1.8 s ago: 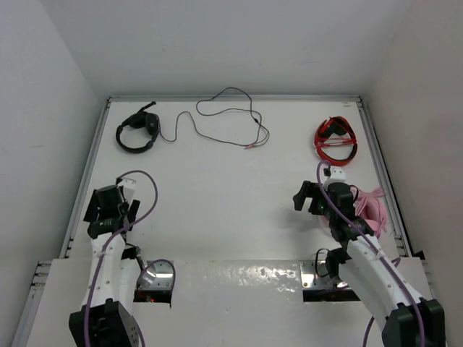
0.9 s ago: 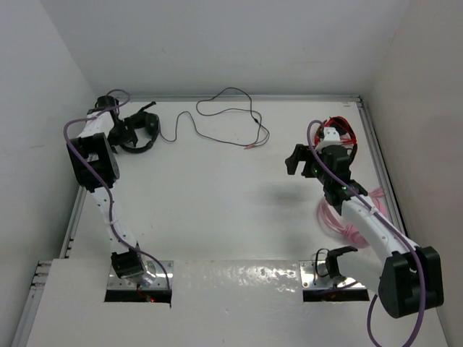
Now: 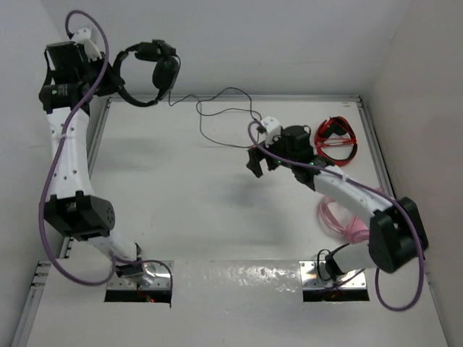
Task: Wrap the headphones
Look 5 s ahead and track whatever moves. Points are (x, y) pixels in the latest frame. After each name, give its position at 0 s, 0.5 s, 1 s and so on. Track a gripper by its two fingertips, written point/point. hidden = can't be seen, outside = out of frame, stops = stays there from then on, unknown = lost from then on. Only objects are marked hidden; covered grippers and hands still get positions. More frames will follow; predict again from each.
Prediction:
black wired headset: (148, 71) (180, 88) (190, 112) (200, 137) (217, 155) (233, 151) (233, 115) (227, 87) (203, 68) (192, 96) (208, 141)
robot's left gripper: (123, 82)/(123, 82) (154, 94)/(155, 94) (154, 96)/(154, 96) (165, 126)/(165, 126) (201, 139)/(202, 139) (220, 136)/(220, 137) (213, 91)/(214, 92) (206, 74)/(207, 75) (183, 69)/(183, 69) (160, 94)/(161, 94) (181, 126)/(182, 127)
robot's right gripper: (249, 163)/(267, 149) (219, 137)/(234, 125) (222, 140)/(222, 140) (238, 122)/(238, 122) (250, 90)/(250, 90) (235, 100)/(235, 100) (219, 144)/(232, 135) (224, 140)/(237, 135) (223, 157)/(223, 157) (207, 185)/(207, 185) (238, 150)/(238, 150)

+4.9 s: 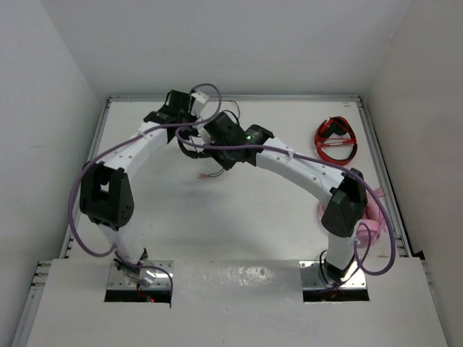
black wired headset: (205, 140) (219, 144) (229, 143) (229, 134) (226, 120) (227, 100) (227, 86) (227, 81) (227, 79) (224, 88) (214, 124)
robot's left gripper: (181, 129)/(182, 130) (185, 124)/(186, 125) (210, 122)/(211, 123) (218, 125)/(218, 126) (206, 102)/(207, 103) (204, 80)/(205, 81) (203, 66)/(204, 66) (201, 64)/(202, 65) (201, 61)/(202, 61) (199, 67)/(199, 67) (196, 90)/(196, 90)
robot's right gripper: (223, 159)/(223, 159) (262, 132)/(262, 132) (255, 110)/(255, 110) (222, 122)/(234, 116) (227, 146)/(241, 139) (233, 137)/(249, 128) (221, 123)/(235, 119) (228, 140)/(239, 134) (212, 132)/(227, 123) (227, 125)/(227, 125) (285, 98)/(285, 98)

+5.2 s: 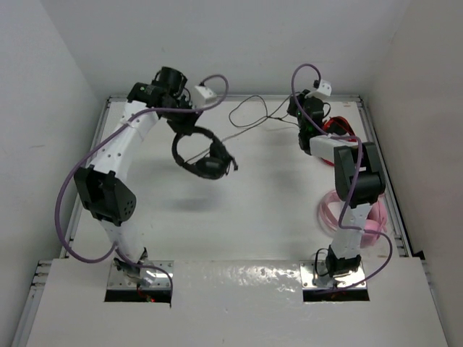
black wired headset: (205, 155) (205, 168) (214, 145) (186, 88) (185, 121) (197, 156) (212, 157) (224, 157) (228, 144) (229, 131) (217, 117)
robot's left gripper: (190, 132)/(190, 133) (192, 146)/(193, 147) (203, 123)/(203, 124) (160, 72)/(160, 72) (150, 110)/(151, 110) (170, 135)/(171, 136) (193, 139)/(194, 140) (207, 145)/(208, 146) (210, 123)/(211, 123) (211, 109)/(211, 110) (208, 108)/(209, 108)
robot's right gripper: (293, 97)/(293, 97) (297, 90)/(297, 90) (284, 102)/(284, 102) (219, 157)/(219, 157) (177, 164)/(177, 164) (249, 154)/(249, 154) (255, 141)/(255, 141) (235, 122)/(239, 117) (244, 140)/(256, 132) (241, 164)/(251, 160) (235, 172)/(236, 172)

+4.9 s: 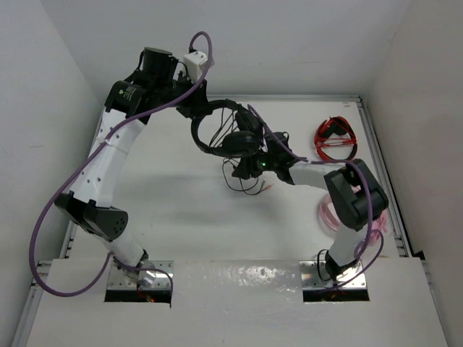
black wired headset: (229, 130) (170, 61) (137, 49) (129, 69) (160, 96) (197, 140) (216, 184) (228, 173) (213, 110) (175, 48) (180, 101)
robot's left gripper: (209, 109)/(210, 110) (157, 56)/(158, 56) (91, 40)/(92, 40) (97, 75)/(97, 75) (123, 76)/(124, 76) (181, 127)/(182, 128) (207, 154)/(207, 155) (222, 151)/(222, 152) (214, 89)/(215, 89) (138, 41)/(139, 41) (132, 95)/(133, 96)
robot's right gripper: (234, 173)/(239, 171) (261, 168)/(261, 168) (235, 187)/(235, 187) (233, 118)/(233, 118) (243, 107)/(243, 107) (295, 29)/(295, 29) (357, 34)/(357, 34) (346, 66)/(346, 66) (285, 124)/(285, 124) (215, 184)/(215, 184) (195, 170)/(195, 170)

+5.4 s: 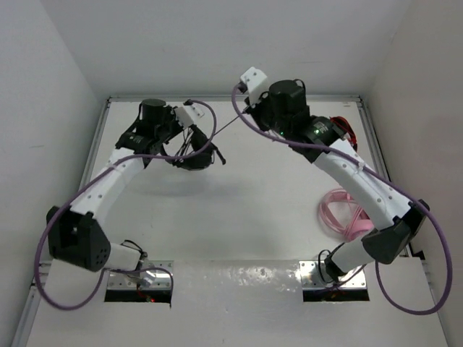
black wired headset: (190, 149) (214, 140) (225, 116) (227, 97) (219, 97) (209, 115) (214, 164) (221, 182) (223, 194) (225, 191) (229, 186)
robot's left gripper: (168, 122)/(169, 123) (203, 126)/(203, 127) (201, 88)/(202, 88) (203, 78)/(204, 79) (194, 73)/(195, 73) (177, 105)/(178, 105) (193, 139)/(194, 140) (199, 168)/(200, 168) (201, 181)/(202, 182) (204, 177)/(205, 178) (208, 171)/(208, 171)
robot's right gripper: (254, 109)/(254, 109) (256, 92)/(256, 92) (235, 135)/(235, 135) (227, 128)/(229, 128) (229, 142)/(230, 142) (204, 169)/(204, 169) (215, 161)/(215, 161) (216, 172)/(216, 172) (230, 162)/(242, 159) (249, 153)/(264, 150) (274, 178)/(283, 173)

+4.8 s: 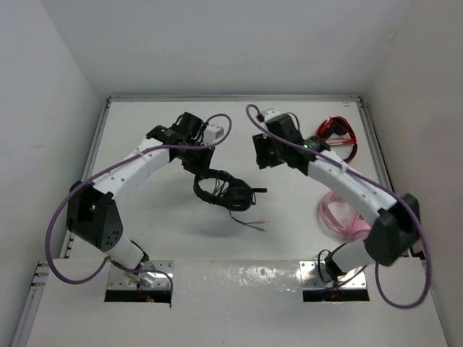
black wired headset: (226, 191) (230, 184) (229, 184) (226, 183) (226, 181) (226, 179) (225, 179) (224, 179) (224, 177) (226, 178) (224, 174)
robot's right gripper: (260, 159)/(271, 156) (269, 212)/(275, 202) (256, 226)/(260, 211) (254, 217)/(255, 215) (252, 215)/(259, 199) (254, 206)/(258, 192) (258, 216)/(260, 205) (256, 207)/(256, 207) (248, 209)/(252, 198) (254, 208)/(258, 192) (256, 212)/(262, 194)

